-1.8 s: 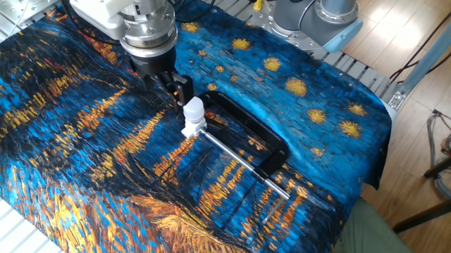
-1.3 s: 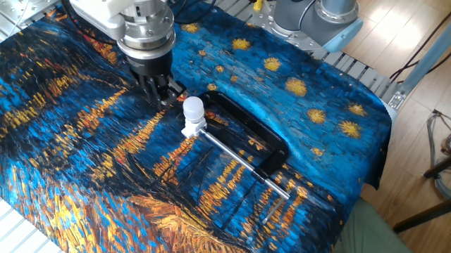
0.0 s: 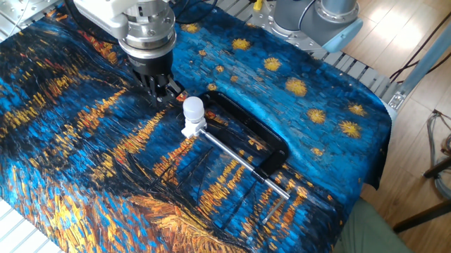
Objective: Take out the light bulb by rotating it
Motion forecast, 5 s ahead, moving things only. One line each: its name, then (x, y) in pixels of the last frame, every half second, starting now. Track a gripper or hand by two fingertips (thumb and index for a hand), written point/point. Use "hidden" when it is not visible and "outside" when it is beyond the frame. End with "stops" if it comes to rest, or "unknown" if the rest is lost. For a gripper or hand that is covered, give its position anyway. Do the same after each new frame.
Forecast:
human hand: outside outside (297, 187)/(295, 179) (284, 184)/(277, 171) (273, 182)/(264, 166) stops
gripper: (159, 102)/(159, 102) (160, 103)/(159, 103) (161, 105)/(160, 105) (162, 108)/(162, 108) (163, 105)/(160, 103) (176, 91)/(170, 88) (194, 89)/(189, 86) (206, 90)/(194, 85) (212, 91)/(193, 85) (215, 91)/(191, 84) (215, 90)/(190, 83)

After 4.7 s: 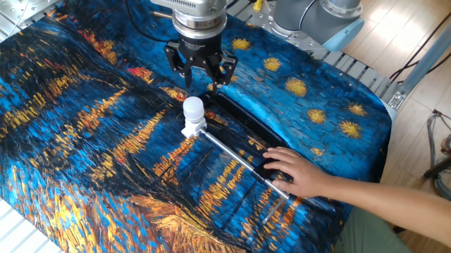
gripper: (216, 91)/(191, 84) (213, 90)/(188, 82) (206, 88)/(180, 81) (205, 93)/(180, 86) (204, 99)/(180, 93) (202, 106)/(178, 99) (201, 110)/(178, 104) (201, 111)/(177, 104) (203, 106)/(180, 99) (205, 109)/(183, 102) (206, 112)/(184, 104)

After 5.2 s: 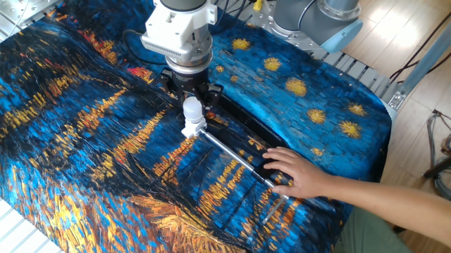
gripper: (205, 112)/(184, 105) (203, 112)/(184, 105) (199, 111)/(185, 106) (198, 111)/(185, 106) stops

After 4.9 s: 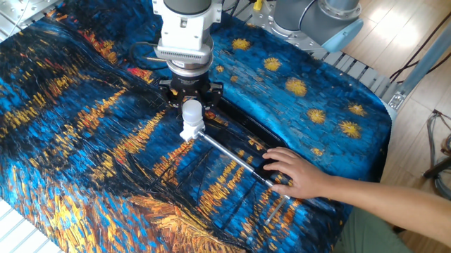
gripper: (195, 112)/(185, 111) (195, 111)/(185, 111) (194, 111)/(185, 112) (193, 111)/(185, 112) (193, 111)/(183, 113) (200, 108)/(177, 115) (202, 108)/(174, 117) (201, 106)/(171, 112) (208, 109)/(180, 107) (205, 113)/(180, 107) (201, 116)/(180, 109)

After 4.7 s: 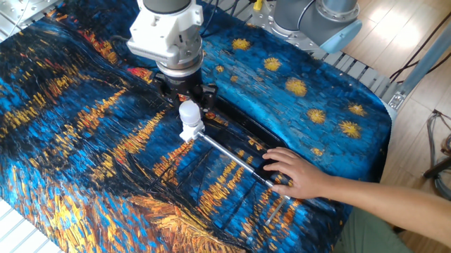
gripper: (203, 114)/(180, 107) (201, 117)/(181, 109) (198, 115)/(183, 108) (195, 113)/(183, 108) (192, 113)/(182, 109) (190, 114)/(180, 111) (190, 113)/(178, 112) (189, 113)/(177, 113) (187, 113)/(175, 115) (185, 115)/(173, 118) (184, 116)/(172, 120)

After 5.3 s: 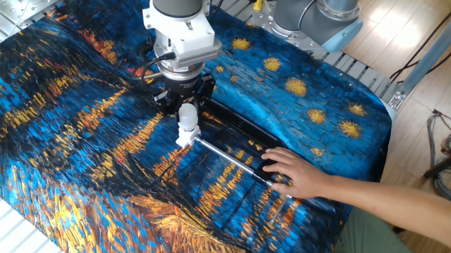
gripper: (189, 114)/(168, 121) (193, 113)/(168, 123) (195, 110)/(168, 120) (200, 108)/(171, 114) (201, 109)/(171, 109) (203, 113)/(176, 109) (201, 116)/(176, 111) (200, 117)/(176, 111) (199, 118)/(176, 112) (199, 119)/(177, 113) (195, 119)/(179, 113)

